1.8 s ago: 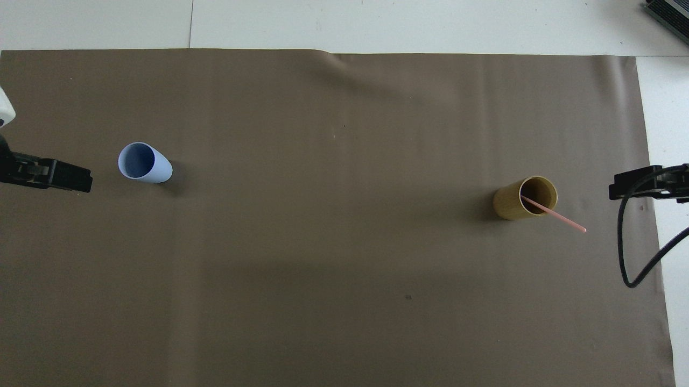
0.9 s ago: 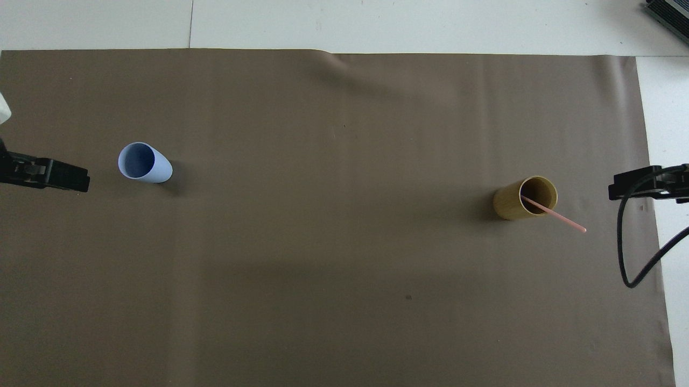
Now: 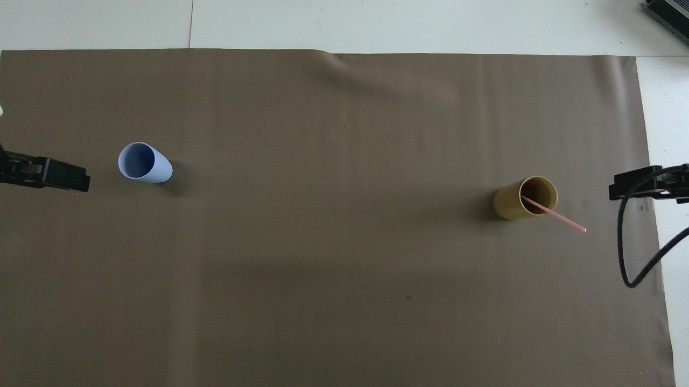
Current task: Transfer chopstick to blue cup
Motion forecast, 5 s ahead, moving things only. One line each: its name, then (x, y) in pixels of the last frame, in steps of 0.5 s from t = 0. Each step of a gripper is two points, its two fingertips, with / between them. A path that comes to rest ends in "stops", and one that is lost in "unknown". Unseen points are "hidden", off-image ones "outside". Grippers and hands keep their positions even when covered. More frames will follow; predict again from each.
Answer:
blue cup: (145, 162) (145, 162) (145, 162) (145, 162) (145, 162) (145, 162) (145, 162) (146, 162) (147, 163) (178, 167) (265, 190)
robot's left gripper: (78, 182)/(12, 175) (78, 183)/(13, 175) (77, 183)/(12, 175) (78, 183)/(13, 175) (78, 182)/(13, 174) (69, 161)/(3, 153) (81, 135)/(27, 128) (124, 160)/(83, 155) (137, 164)/(116, 162) (145, 160)/(143, 160) (255, 184)/(253, 184)

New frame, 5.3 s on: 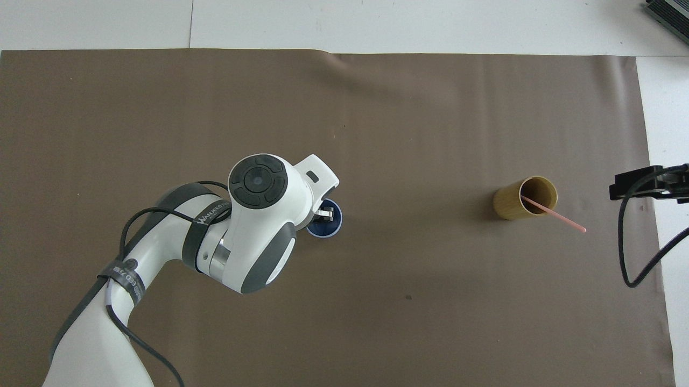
blue cup: (324, 218) (336, 238) stops
pink chopstick: (548, 210) (548, 210) (548, 210) (548, 210) (548, 210) (548, 210) (548, 210) (552, 210) (577, 216) (555, 229) (481, 244)
robot's left gripper: (305, 214)/(304, 214) (329, 228)/(313, 228) (286, 224)/(237, 221) (169, 197)/(113, 194) (71, 184)/(3, 177) (75, 190)/(9, 183) stops
robot's right gripper: (680, 195)/(616, 192) (680, 195)/(616, 192) (679, 195)/(616, 192) (652, 199)/(593, 197) (596, 207)/(555, 225) (599, 218)/(563, 242) (583, 225)/(569, 235) (580, 229)/(577, 231) (620, 237)/(616, 240) (625, 263)/(620, 265) (524, 280)/(519, 281)

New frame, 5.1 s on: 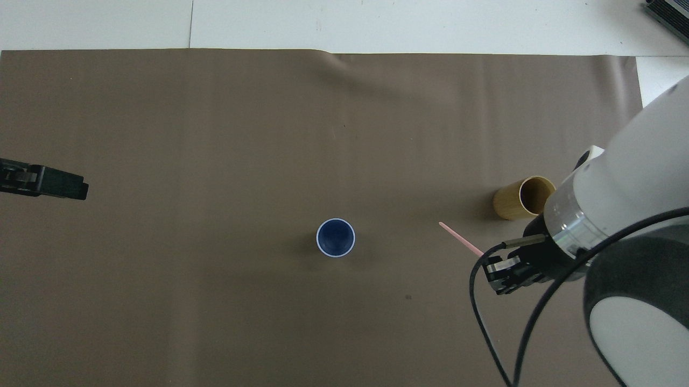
pink chopstick: (470, 246) (385, 261) (340, 259) (338, 253) (336, 255) (331, 259) stops
robot's right gripper: (505, 286)/(500, 287) (403, 308)/(398, 307) (347, 299)/(342, 297) (343, 292)/(339, 290) (342, 281)/(331, 275) (394, 251)/(347, 236) (493, 191)/(441, 186) (577, 169)/(518, 159) (657, 175)/(592, 164) outside/(628, 176) (688, 197)/(623, 189)

